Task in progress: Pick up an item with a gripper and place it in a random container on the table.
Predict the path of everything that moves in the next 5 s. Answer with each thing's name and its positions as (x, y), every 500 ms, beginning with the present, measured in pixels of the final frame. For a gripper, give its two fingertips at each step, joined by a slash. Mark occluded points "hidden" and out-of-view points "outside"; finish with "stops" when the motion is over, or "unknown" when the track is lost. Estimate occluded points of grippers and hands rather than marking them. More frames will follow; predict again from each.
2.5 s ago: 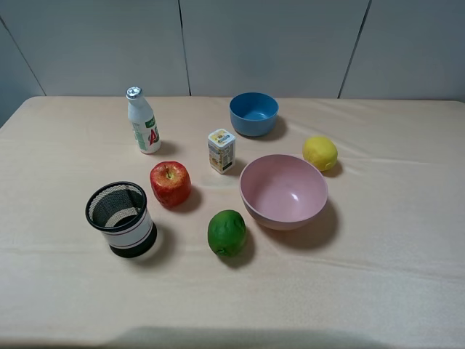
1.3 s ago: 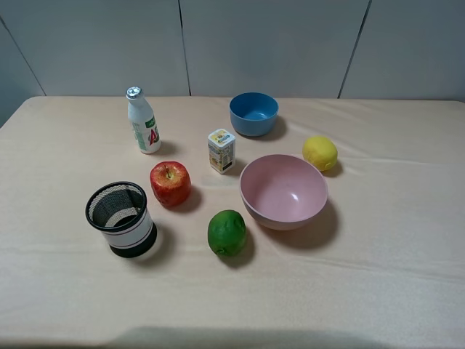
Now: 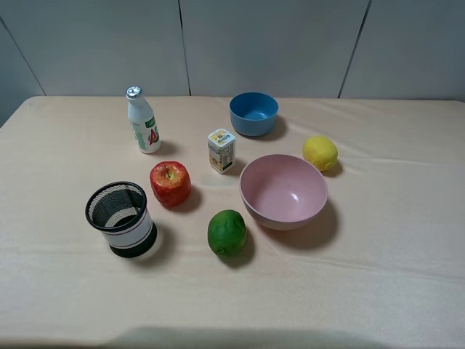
yellow lemon: (320, 153) (320, 153) (320, 153) (320, 153) (320, 153) (320, 153) (321, 153) (325, 153) (326, 152) (331, 145) (339, 133)
black gripper: outside (426, 107)/(464, 100) (365, 109)/(423, 103) (342, 121)/(394, 116) (318, 134)/(365, 129) (304, 148)/(347, 143) (303, 161)/(341, 157) (308, 161)/(339, 153) (309, 160)/(340, 152) (312, 155)/(345, 146) (319, 144)/(354, 133)

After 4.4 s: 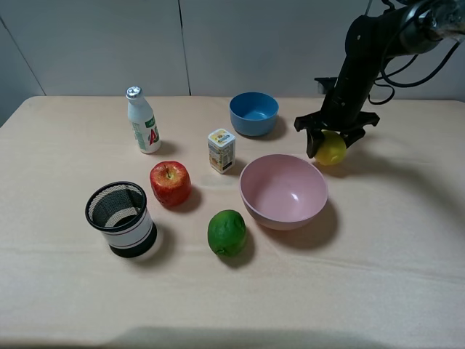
yellow lemon: (329, 148) (338, 135) (346, 124) (348, 107) (328, 112) (308, 142) (289, 171) (285, 182) (284, 190) (282, 199) (283, 200)
black gripper: (310, 157)/(343, 148) (317, 146)/(353, 136) (323, 136)/(361, 124) (324, 120)/(366, 109) (303, 126)/(347, 113) (284, 155)/(326, 141) (265, 185)/(305, 169) (261, 192)/(304, 178) (258, 198)/(305, 186) (255, 204)/(306, 194) (271, 198)/(325, 185)

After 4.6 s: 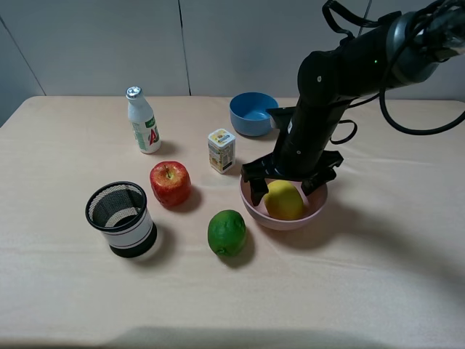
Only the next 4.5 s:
black gripper: (255, 205)/(306, 195) (274, 196)/(330, 183) (294, 187)/(355, 171) (321, 191)/(386, 172) (352, 202)/(421, 181) (398, 229)/(464, 204) outside outside outside outside

